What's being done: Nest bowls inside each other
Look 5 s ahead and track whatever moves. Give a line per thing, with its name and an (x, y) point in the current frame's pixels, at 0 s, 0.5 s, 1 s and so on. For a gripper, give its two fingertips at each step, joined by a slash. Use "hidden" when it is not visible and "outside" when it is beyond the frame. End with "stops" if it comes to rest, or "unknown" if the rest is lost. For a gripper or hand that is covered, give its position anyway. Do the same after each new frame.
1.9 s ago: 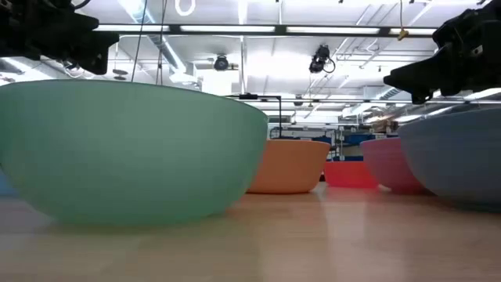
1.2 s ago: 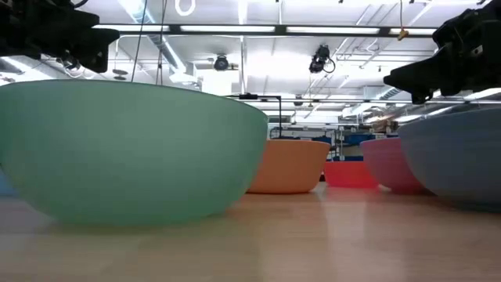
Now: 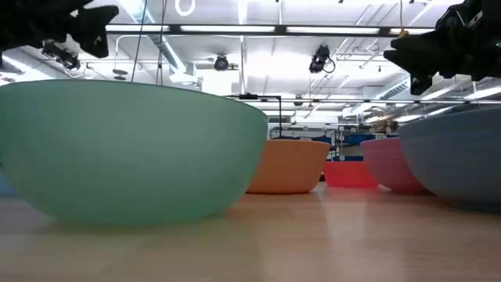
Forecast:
robot's left gripper: (118, 9)/outside outside outside (156, 23)/(153, 9) (180, 38)/(181, 28) (161, 76)/(159, 61) (112, 85)/(107, 59) (54, 73)/(48, 33) (18, 100)/(5, 62) (17, 130)/outside (18, 138)/outside
robot's right gripper: (389, 46)/(383, 54) (389, 44)/(383, 53) (387, 48)/(382, 58) outside (353, 22)/(351, 31) (321, 17)/(319, 34) (331, 26)/(329, 44) (332, 22)/(330, 41) (360, 36)/(356, 54) (379, 15)/(373, 38) (382, 9)/(375, 33)

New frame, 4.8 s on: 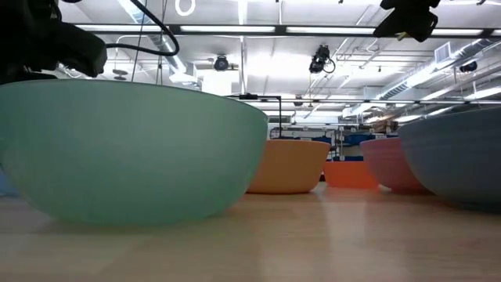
green bowl: (129, 152) (129, 152) (129, 152) (129, 152) (129, 152) (129, 152) (129, 152) (126, 153) (117, 154) (112, 154) (111, 154)
light blue bowl: (41, 166) (44, 164) (47, 161) (48, 162) hidden hidden (128, 38) (121, 46) (117, 70) (114, 88) (112, 92)
robot's left gripper: (13, 139)/outside (17, 152)/outside (27, 157)/(9, 153) (34, 152)/(33, 152) (43, 135)/(43, 135) (91, 77)/(91, 77) outside outside outside outside outside
robot's right gripper: (382, 9)/(375, 33) (383, 8)/(376, 33) (384, 8)/(376, 32) (384, 8)/(376, 32) (382, 9)/(375, 33) (380, 11)/(374, 33) (380, 11)/(373, 33) (380, 11)/(373, 33) (384, 9)/(376, 31) (390, 3)/(381, 27) (390, 3)/(381, 27)

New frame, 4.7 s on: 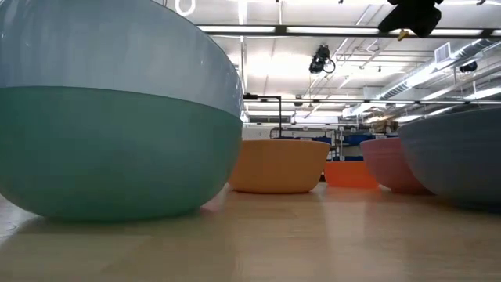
green bowl: (111, 154) (111, 154) (111, 154) (111, 154) (136, 157) (149, 158) (149, 158) (149, 158) (149, 158) (145, 158) (128, 156)
light blue bowl: (112, 92) (112, 92) (112, 92) (112, 92) (137, 99) (151, 102) (151, 102) (151, 102) (151, 102) (148, 102) (135, 104)
robot's left gripper: outside outside outside outside (47, 70)/outside outside (107, 22)/outside (110, 47)/(78, 7) (122, 62)/(94, 31) (117, 82)/(94, 63) (115, 73)/(113, 71)
robot's right gripper: (390, 3)/(381, 27) (390, 3)/(381, 27) (391, 3)/(381, 27) (392, 2)/(382, 26) (392, 2)/(382, 26) (392, 3)/(382, 27) (390, 15)/(380, 37) stops

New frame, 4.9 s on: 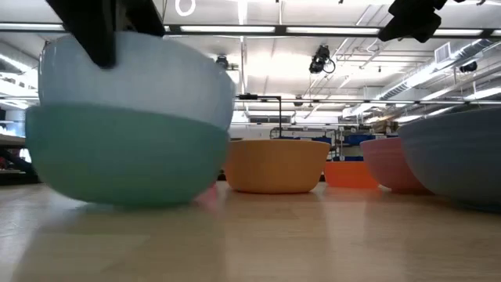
green bowl: (128, 156) (130, 158) (126, 158) (115, 157) stops
light blue bowl: (136, 103) (131, 107) (127, 107) (117, 99) stops
robot's left gripper: (114, 72)/(112, 71) (113, 73)/(109, 69) (114, 80)/(91, 56) (104, 6)/outside outside outside (136, 36)/(141, 41) (154, 27)/(164, 31) (153, 27)/(165, 31) (148, 32)/(159, 35) (147, 32)/(158, 35)
robot's right gripper: (391, 14)/(381, 37) (391, 14)/(381, 37) (391, 14)/(381, 37) (391, 14)/(381, 36) outside outside outside/(230, 37) (227, 5)/(232, 47) (221, 10)/(226, 49) (228, 32)/(226, 56) (232, 43)/(225, 58)

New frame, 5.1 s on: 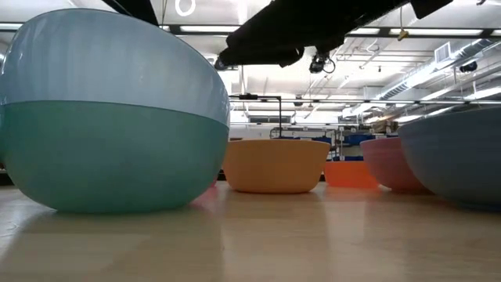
green bowl: (113, 157) (113, 157) (113, 157) (113, 157) (122, 157) (161, 160) (161, 159) (166, 159) stops
light blue bowl: (115, 97) (115, 97) (115, 97) (115, 100) (124, 107) (158, 119) (156, 105) (166, 115) (170, 122) stops
robot's left gripper: (147, 32)/(158, 35) (148, 31)/(158, 35) (148, 31)/(159, 34) (149, 31)/(160, 35) (148, 32)/(159, 35) (148, 32)/(158, 35) (148, 32)/(158, 35) (147, 32)/(158, 36) (147, 32)/(158, 36) (150, 27)/(161, 30) outside
robot's right gripper: (231, 47)/(225, 59) (227, 46)/(218, 48) (224, 4)/(211, 24) (186, 43)/(180, 55) (172, 84)/(168, 86) (174, 91)/(174, 91) (175, 73)/(174, 73) (195, 89)/(195, 89) (198, 85)/(193, 88) (221, 17)/(215, 24) (284, 36)/(283, 37)

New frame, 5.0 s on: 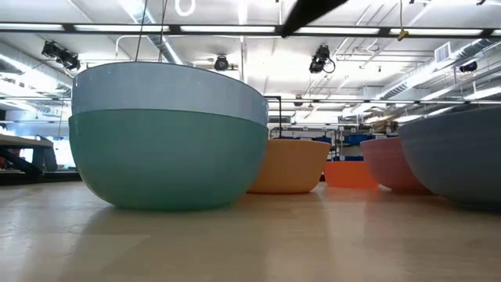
green bowl: (168, 159) (168, 159) (168, 159) (168, 159) (168, 159) (168, 159) (159, 158) (157, 158) (156, 158) stops
light blue bowl: (170, 124) (170, 124) (170, 124) (170, 124) (170, 124) (170, 124) (161, 121) (159, 121) (158, 120) stops
light orange bowl: (276, 166) (276, 166) (276, 166) (276, 166) (276, 166) (275, 166) (271, 166) (270, 166) (272, 150) (275, 130) (278, 110)
robot's left gripper: outside (111, 31)/(116, 27) (93, 59)/(99, 60) (90, 62)/(96, 64) (91, 62)/(97, 64) stops
robot's right gripper: (284, 36)/(283, 37) (290, 72)/(293, 74) (286, 94)/(294, 99) (289, 127)/(297, 130) (297, 147)/(305, 147) (298, 150)/(302, 150) (298, 150)/(301, 150) (290, 149)/(296, 150) (288, 159)/(292, 160) (290, 157)/(290, 157) (289, 101)/(289, 101)

